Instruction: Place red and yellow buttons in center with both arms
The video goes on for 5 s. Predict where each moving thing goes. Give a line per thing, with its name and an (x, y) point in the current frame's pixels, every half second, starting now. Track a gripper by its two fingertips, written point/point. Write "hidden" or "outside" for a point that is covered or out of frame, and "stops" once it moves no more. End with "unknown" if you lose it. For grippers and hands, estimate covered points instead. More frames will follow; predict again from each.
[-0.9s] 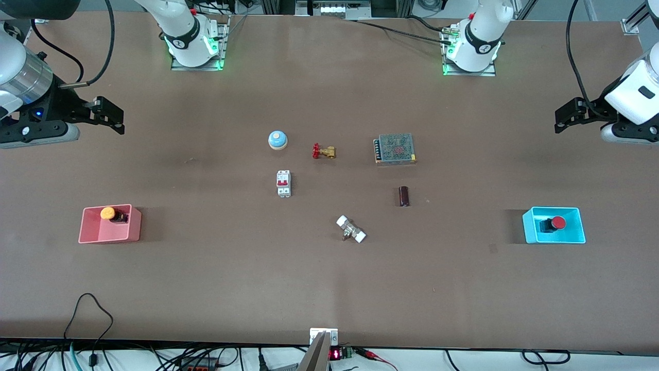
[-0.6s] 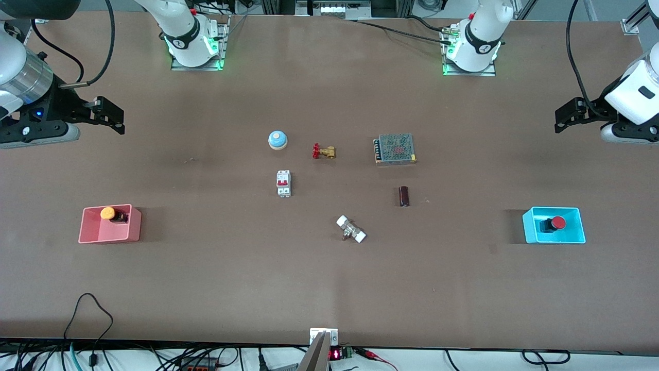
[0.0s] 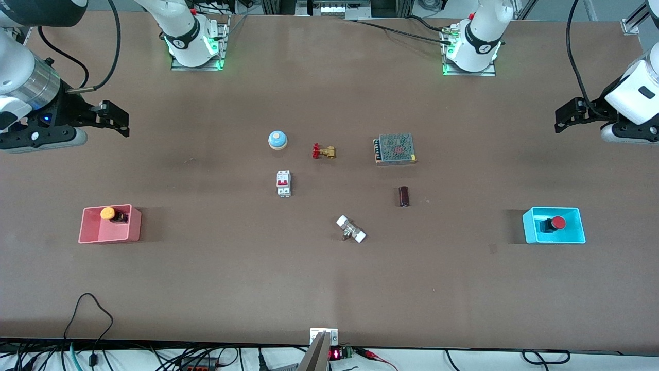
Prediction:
yellow push button: (112, 214) (112, 214) (112, 214) (112, 214) (112, 214) (112, 214) (112, 214) (112, 214) (112, 214) (98, 207) (128, 192)
robot's left gripper: (558, 129)/(600, 132) (557, 132)/(599, 135) (560, 165)/(599, 166) (565, 211)/(598, 208) (545, 222)/(575, 221) (543, 226)/(572, 226) (542, 228)/(561, 228) (548, 228)/(559, 228) (553, 213)/(565, 214) (470, 195)/(481, 195) (450, 197)/(460, 197)
robot's right gripper: (83, 139)/(124, 133) (100, 160)/(138, 155) (85, 194)/(121, 190) (81, 204)/(115, 200) (91, 217)/(123, 212) (88, 218)/(119, 213) (92, 220)/(122, 215) (97, 221)/(121, 217) (105, 220)/(117, 217) (89, 217)/(102, 212) (116, 194)/(129, 190)

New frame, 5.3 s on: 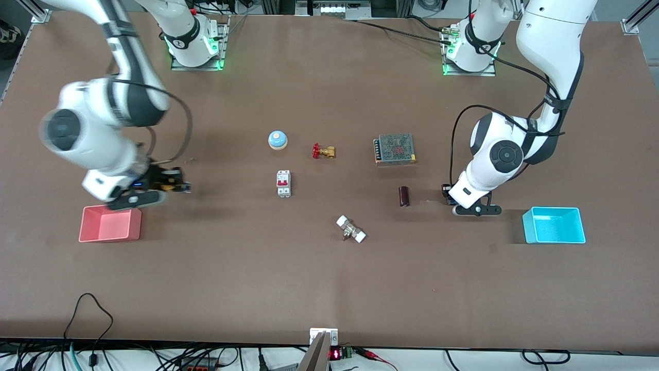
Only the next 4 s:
yellow push button: (173, 185) hidden hidden hidden hidden (217, 191) stops
robot's left gripper: (449, 197)/(461, 197) (446, 200)/(474, 200) (472, 195)/(506, 193) (505, 174)/(545, 176) (527, 155)/(569, 158) (543, 155)/(583, 160) (551, 135)/(592, 140) stops
robot's right gripper: (165, 189)/(178, 187) (200, 189)/(212, 187) (205, 193)/(217, 191) (209, 196)/(221, 194) (203, 198)/(227, 196) (199, 198)/(230, 198) (125, 174)/(159, 172) (72, 158)/(110, 157) (71, 147)/(110, 146)

